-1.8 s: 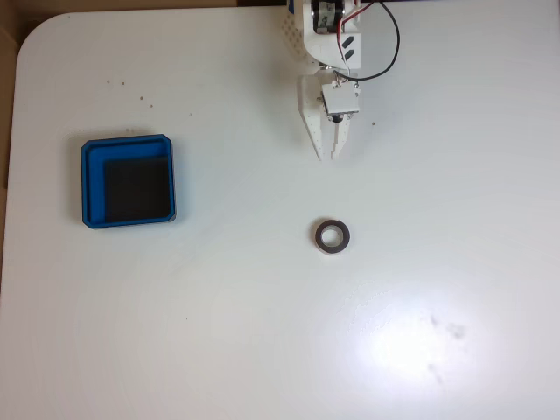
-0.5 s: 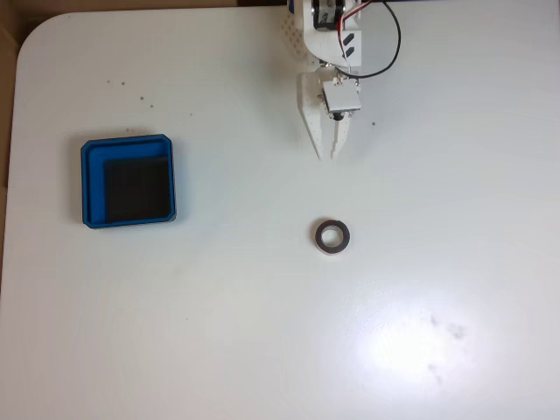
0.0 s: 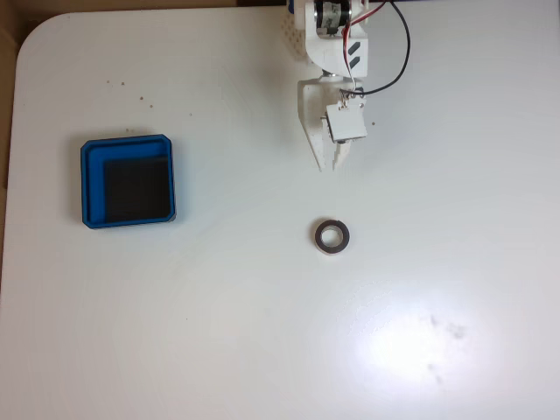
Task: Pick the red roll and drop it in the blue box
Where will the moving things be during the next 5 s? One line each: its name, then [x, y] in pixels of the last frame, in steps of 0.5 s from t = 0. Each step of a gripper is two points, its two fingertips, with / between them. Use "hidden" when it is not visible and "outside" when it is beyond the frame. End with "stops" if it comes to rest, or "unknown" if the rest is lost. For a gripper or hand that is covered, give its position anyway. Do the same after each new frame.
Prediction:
gripper: [329, 177]/[329, 177] [331, 202]/[331, 202] [333, 237]/[333, 237] [333, 250]/[334, 250] [326, 250]/[344, 256] [325, 237]/[344, 245] [329, 239]/[351, 247] [329, 245]/[352, 254] [329, 245]/[352, 254] [328, 238]/[351, 247] [327, 235]/[349, 244]

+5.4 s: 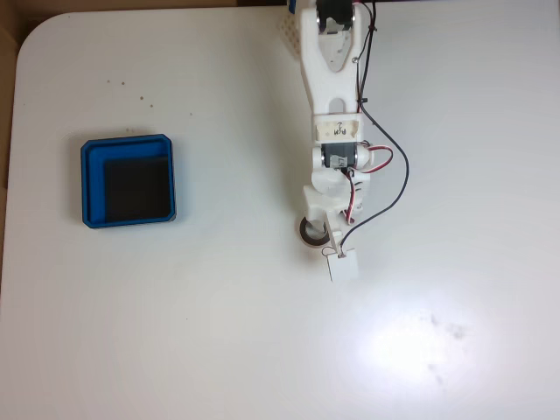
red tape roll: [316, 231] [315, 231] [314, 233] [280, 228] [224, 213] [177, 187] [158, 181] [140, 175] [128, 174] [127, 181] [128, 188]
gripper: [327, 235]/[349, 244] [327, 234]/[327, 234] [327, 233]/[327, 233] [313, 240]/[313, 240] [230, 223]/[230, 223] [175, 193]/[175, 193] [151, 178]/[151, 178] [129, 179]/[129, 179] [133, 181]/[133, 181] [128, 189]/[128, 189] [125, 186]/[126, 193]

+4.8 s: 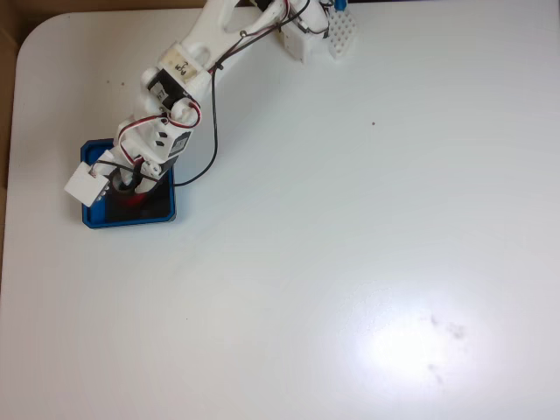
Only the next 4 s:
gripper: [128, 190]/[129, 192] [125, 182]/[126, 189] [155, 146]/[157, 153] [191, 133]/[195, 138] [223, 130]/[228, 135] [251, 146]/[257, 149] [310, 161]/[318, 162] [320, 161]/[327, 162] [321, 160]/[321, 160]

